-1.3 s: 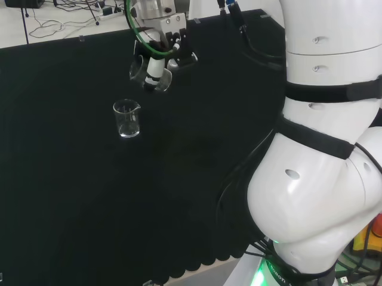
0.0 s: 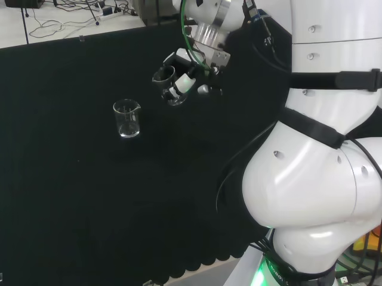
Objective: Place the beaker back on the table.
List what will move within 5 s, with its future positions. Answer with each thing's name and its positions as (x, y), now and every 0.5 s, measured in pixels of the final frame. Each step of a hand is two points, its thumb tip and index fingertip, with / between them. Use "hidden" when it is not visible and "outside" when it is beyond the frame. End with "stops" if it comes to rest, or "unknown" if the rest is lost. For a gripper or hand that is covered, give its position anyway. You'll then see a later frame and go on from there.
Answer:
clear glass beaker: (169, 86) (168, 94) (164, 99) (162, 103) (162, 105) (165, 105) (167, 103) stops
black and white robot hand: (165, 97)/(162, 71) (163, 104)/(160, 80) (159, 109)/(156, 86) (156, 112)/(155, 89) (156, 114)/(155, 91) (158, 114)/(158, 90) (161, 113)/(160, 88) (162, 111)/(159, 86) (160, 108)/(156, 84) (158, 99)/(155, 74) (157, 91)/(156, 64)

